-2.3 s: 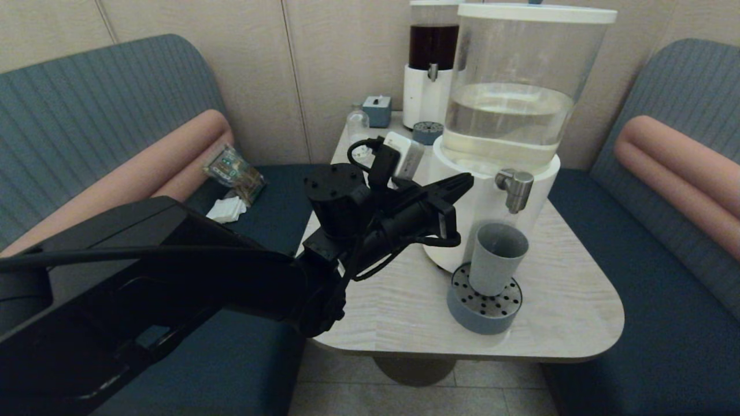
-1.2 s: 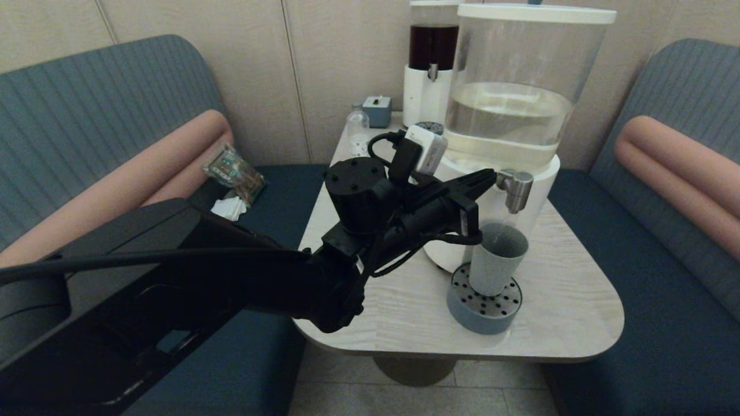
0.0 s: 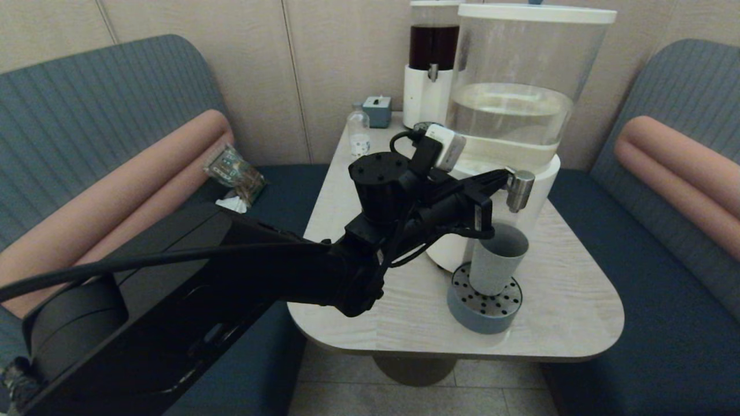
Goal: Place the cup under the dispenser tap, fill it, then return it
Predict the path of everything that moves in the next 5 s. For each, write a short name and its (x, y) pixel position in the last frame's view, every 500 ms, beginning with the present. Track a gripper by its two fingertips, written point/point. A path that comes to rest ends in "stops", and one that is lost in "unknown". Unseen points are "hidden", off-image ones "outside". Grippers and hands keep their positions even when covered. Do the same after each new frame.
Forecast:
robot's left gripper: (505, 171)/(506, 171) (521, 164)/(522, 165) (526, 167)/(527, 167) (520, 176)/(521, 176) (501, 193)/(502, 193) (452, 227)/(453, 227) (411, 242)/(444, 267) (426, 257)/(470, 299) (449, 261)/(493, 312) (444, 249)/(487, 294) (443, 251)/(485, 296)

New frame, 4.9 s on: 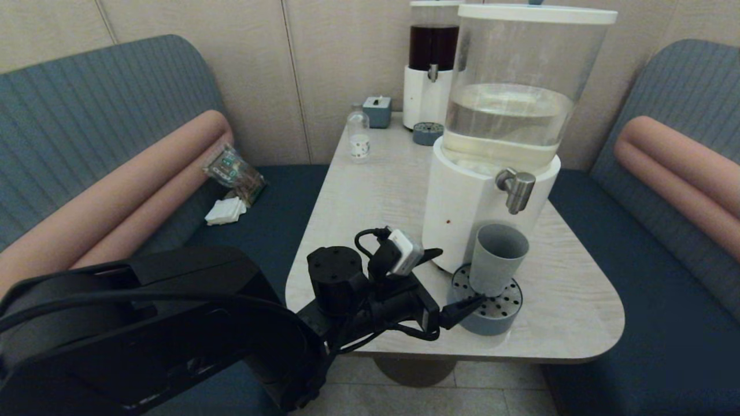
robot's left gripper: (442, 250)/(484, 295) (444, 250)/(486, 296) (449, 242)/(489, 286) (454, 242)/(494, 285) (460, 238)/(499, 281) (465, 235)/(504, 277) (469, 235)/(508, 276) (472, 233)/(511, 272) (475, 232)/(513, 270) (481, 234)/(505, 258) (480, 241)/(504, 265)

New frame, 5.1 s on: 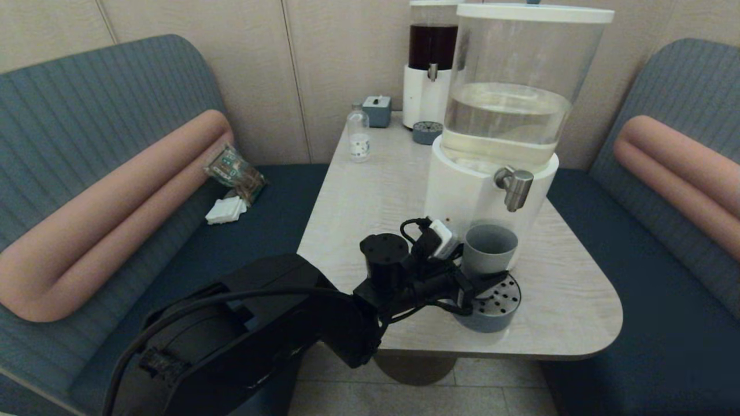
grey cup: (487, 257) (446, 238) (405, 220) (347, 179) (339, 196) (338, 213) stops
robot's left gripper: (480, 243)/(504, 267) (471, 249)/(497, 277) (407, 210)/(431, 232) (342, 167)/(364, 180) (336, 186)/(355, 196) (334, 203)/(352, 213) (332, 206)/(353, 216) (329, 201)/(356, 216) (324, 213)/(354, 229) (314, 218)/(347, 236) (301, 188)/(323, 201)
robot's right gripper: outside outside outside outside outside outside outside outside outside (632, 361)/(633, 360) outside

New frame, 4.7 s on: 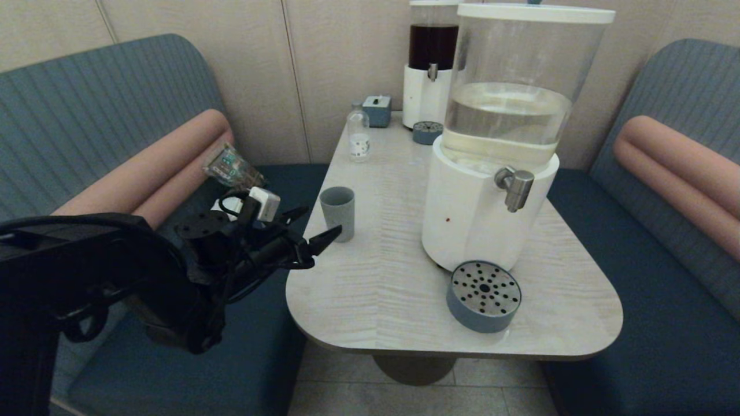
robot's left gripper: (308, 207)/(341, 225) (291, 166)/(295, 169) (178, 102)/(179, 102) outside outside outside outside outside stops

